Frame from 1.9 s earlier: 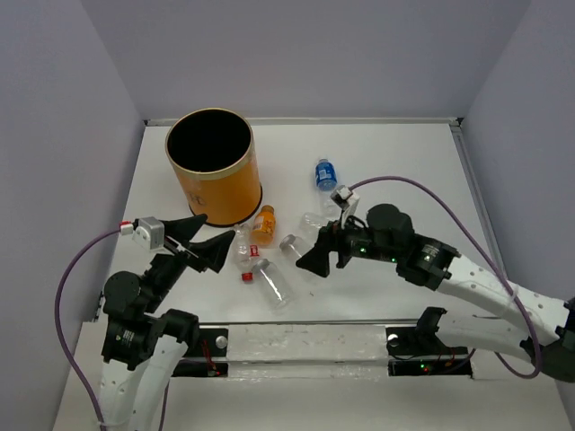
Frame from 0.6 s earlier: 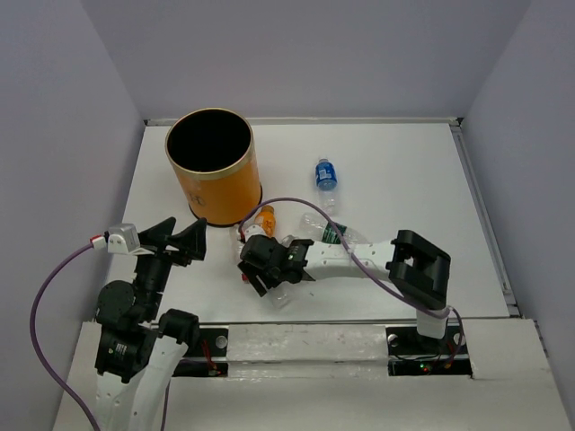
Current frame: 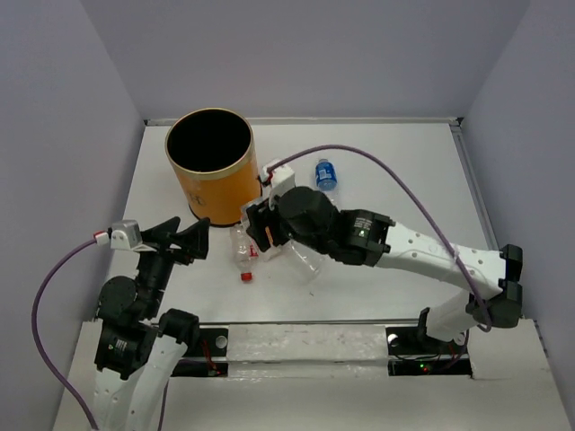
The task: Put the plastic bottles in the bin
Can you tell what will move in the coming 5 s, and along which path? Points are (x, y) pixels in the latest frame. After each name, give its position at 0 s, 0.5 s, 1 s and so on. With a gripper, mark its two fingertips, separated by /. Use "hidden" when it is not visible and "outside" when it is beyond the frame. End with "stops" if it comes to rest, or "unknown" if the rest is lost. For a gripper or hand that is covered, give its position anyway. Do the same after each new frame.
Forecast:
clear plastic jar: (261, 227) (231, 99) (213, 139) (198, 165) (194, 166) (193, 166) hidden hidden hidden hidden hidden
clear bottle with red cap: (244, 251) (244, 251) (244, 251) (244, 251) (242, 252) (237, 247) (202, 190) (219, 135) (222, 154) (219, 162) (221, 161)
orange juice bottle: (264, 225) (264, 225) (264, 225) (264, 225) (264, 225) (264, 225) (266, 226) (265, 226) (265, 226) (266, 224) (243, 174)
robot's left gripper: (179, 216)/(207, 216) (216, 236)/(238, 232) (222, 243)/(243, 232) (224, 255)/(249, 243) (224, 254)/(250, 244) (226, 251)/(243, 245) (198, 196)/(216, 188) (202, 134)/(224, 126) (182, 128)/(212, 117) (181, 133)/(213, 121) (192, 192)/(221, 186)
robot's right gripper: (249, 223)/(271, 208) (216, 93)/(241, 83) (204, 121)/(229, 109) (253, 145)/(278, 127) (266, 217)/(285, 202) (267, 216)/(291, 206) (257, 215)/(284, 211) (252, 226)/(279, 223) (252, 224)/(276, 222) (257, 223)/(275, 222) (272, 200)/(290, 199)

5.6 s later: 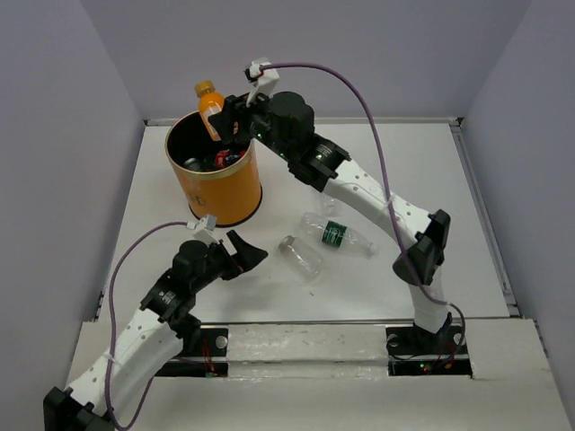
clear plastic jar: (301, 256) (301, 256) (301, 256) (301, 256) (294, 252) (281, 240) (222, 171) (186, 93) hidden (210, 158) (202, 152)
water bottle with blue label: (327, 186) (327, 186) (327, 186) (327, 186) (327, 186) (327, 186) (328, 185) (328, 181) (312, 132) (259, 113) (213, 118)
robot's left gripper: (247, 260)/(266, 252) (274, 285)/(295, 277) (289, 281)/(311, 270) (291, 270)/(313, 257) (285, 263)/(305, 251) (276, 257)/(293, 249) (222, 194)/(240, 186) (180, 112)/(203, 99) (186, 135)/(210, 125) (159, 133)/(192, 115) (159, 180)/(190, 168)
robot's right gripper: (209, 117)/(228, 108) (205, 153)/(232, 136) (276, 203)/(301, 184) (286, 221)/(310, 204) (296, 234)/(319, 219) (318, 201)/(345, 197) (319, 180)/(343, 179) (317, 173)/(335, 171) (321, 128)/(341, 126) (248, 112)/(267, 105) (201, 115)/(219, 106)

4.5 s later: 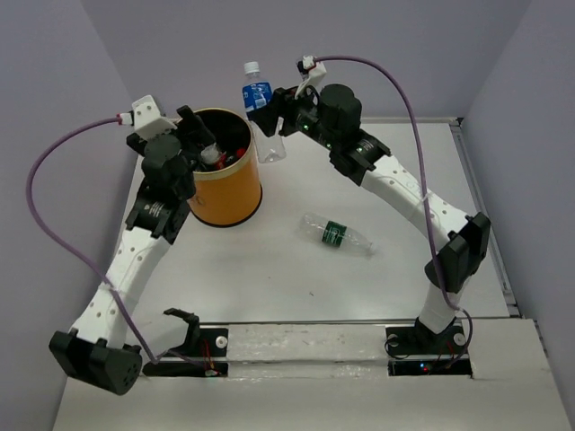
water bottle with blue label: (262, 113) (213, 117) (210, 131) (206, 134) (203, 137) stops
clear bottle with green label: (338, 234) (338, 234) (338, 234) (338, 234) (338, 234) (338, 234) (333, 237) (282, 116) (228, 110) (226, 138) (229, 148)
robot's left gripper: (163, 134)/(196, 117) (156, 176)/(188, 163) (168, 196)/(198, 186) (189, 198)/(217, 192) (244, 214)/(270, 212) (203, 194)/(233, 192) (185, 206)/(216, 203) (163, 213)/(194, 205) (158, 213)/(189, 204) (156, 212)/(187, 202) (150, 213)/(181, 201)
robot's right gripper: (252, 111)/(270, 104) (203, 115)/(220, 107) (202, 136)/(219, 127) (201, 127)/(226, 112) (288, 188)/(308, 176) (313, 242)/(335, 223) (312, 235)/(321, 226) (258, 105)/(272, 94) (208, 96)/(219, 88) (199, 122)/(220, 108) (214, 120)/(239, 102)

